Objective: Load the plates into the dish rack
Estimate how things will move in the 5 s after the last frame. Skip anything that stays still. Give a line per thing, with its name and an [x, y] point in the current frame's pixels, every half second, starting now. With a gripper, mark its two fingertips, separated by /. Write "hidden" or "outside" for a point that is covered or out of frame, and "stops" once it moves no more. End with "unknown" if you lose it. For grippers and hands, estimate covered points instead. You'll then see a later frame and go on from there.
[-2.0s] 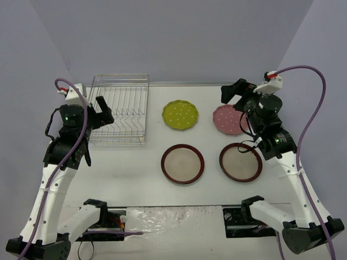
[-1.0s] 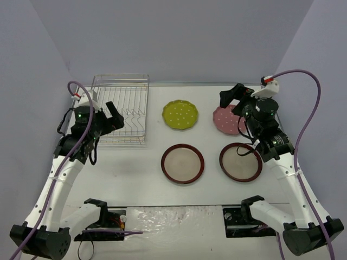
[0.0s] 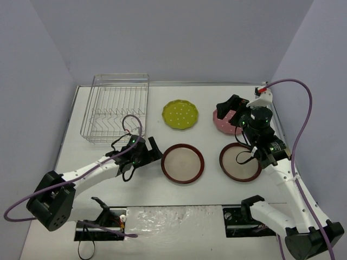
beige plate with dark red rim: [183, 164] [183, 164] [184, 163] [189, 163] [189, 164] [181, 164] [176, 155] [169, 134] [152, 116] [129, 100] [113, 96]
robot's left gripper: [146, 161]/[162, 154] [159, 162]/[172, 154] [164, 166]/[174, 159] [169, 167]/[175, 163] [171, 167]/[173, 166] [163, 162]/[164, 162] [156, 152]/[158, 152] [154, 129]/[156, 129] [130, 104]/[132, 104] [110, 97]/[113, 96] [94, 94]/[96, 94]

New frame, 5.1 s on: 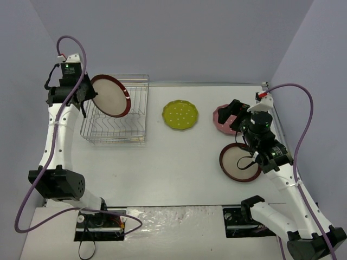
beige plate with dark red rim: [111, 96] [98, 98] [96, 102] [95, 102] [97, 102] [102, 104] [106, 109] [109, 115] stops
robot's left gripper: [89, 94]/[92, 93] [77, 94]/[80, 94] [77, 99]/[79, 99] [76, 99]/[78, 98] [78, 99]/[81, 99] [84, 97]/[86, 97] [89, 99]/[91, 99] [94, 106]/[96, 106] [90, 104]/[98, 104] [84, 99]/[98, 99] [127, 95]/[141, 95]

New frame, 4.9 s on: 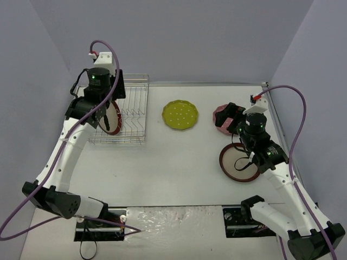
beige plate with dark red rim: [241, 162] [241, 162] [241, 162] [241, 162] [241, 163] [243, 163] [244, 163] [243, 167] [236, 166] [227, 162] [217, 157]
robot's left gripper: [106, 88]/[121, 87] [175, 128]/[187, 129] [203, 153]/[213, 153] [217, 160]/[226, 157] [222, 162]/[231, 160] [222, 163]/[229, 162] [224, 164]/[226, 164] [223, 163]/[225, 163] [216, 159]/[218, 159] [209, 154]/[211, 154] [199, 147]/[200, 148]
robot's right gripper: [216, 113]/[236, 119] [232, 113]/[253, 122] [239, 115]/[260, 126] [240, 115]/[262, 126] stops

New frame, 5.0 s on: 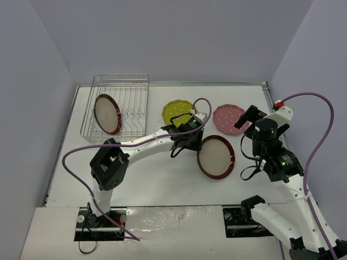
beige plate with dark red rim: [216, 157] [199, 147] [197, 142] [183, 120] [158, 104] [135, 97] [120, 97] [114, 97] [109, 97] [107, 98] [106, 101]
robot's left gripper: [199, 147]/[200, 148] [184, 138]/[186, 138] [182, 131]/[184, 132] [170, 117]/[172, 118] [142, 96]/[144, 96] [117, 93]/[119, 92] [102, 93]/[104, 92] [95, 92]/[97, 92] [90, 92]/[93, 92] [89, 93]/[91, 92] [88, 95]/[90, 95]
robot's right gripper: [242, 116]/[263, 127] [241, 117]/[263, 128] [239, 117]/[260, 128] [238, 116]/[258, 127] [236, 117]/[257, 127] [234, 118]/[254, 128] [233, 118]/[253, 128] [232, 117]/[252, 127] [231, 118]/[251, 128] [229, 120]/[250, 130] [229, 121]/[249, 131]

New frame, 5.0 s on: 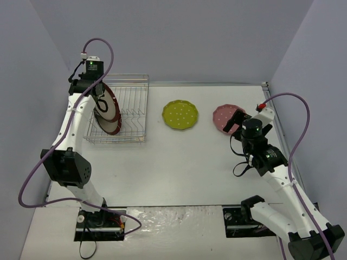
beige plate with dark red rim: [106, 101] [107, 101] [108, 102] [110, 103] [111, 104] [112, 105] stops
robot's left gripper: [88, 95]/[90, 95] [89, 95]/[91, 95] [92, 94]/[94, 94] stops

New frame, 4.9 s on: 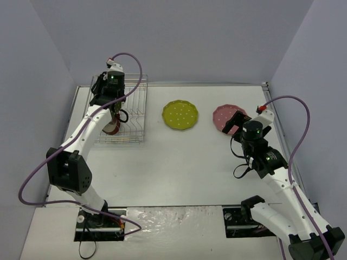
beige plate with dark red rim: [111, 106] [112, 107] [113, 108] [114, 109] [115, 112] stops
robot's left gripper: [93, 92]/[95, 92] [96, 94]/[98, 94] [98, 94]/[100, 94] [100, 95]/[102, 96] [106, 101]/[108, 102] [105, 101]/[107, 102] [103, 102]/[105, 102] [99, 103]/[102, 104] [94, 102]/[101, 104] [100, 84]/[112, 87] [125, 89]/[137, 93]
robot's right gripper: [227, 122]/[247, 131] [227, 123]/[247, 132] [227, 124]/[246, 133] [227, 124]/[247, 133] [227, 124]/[247, 133] [227, 123]/[246, 133] [227, 124]/[246, 133] [226, 124]/[246, 133] [226, 124]/[246, 133] [225, 123]/[244, 132] [234, 109]/[252, 120]

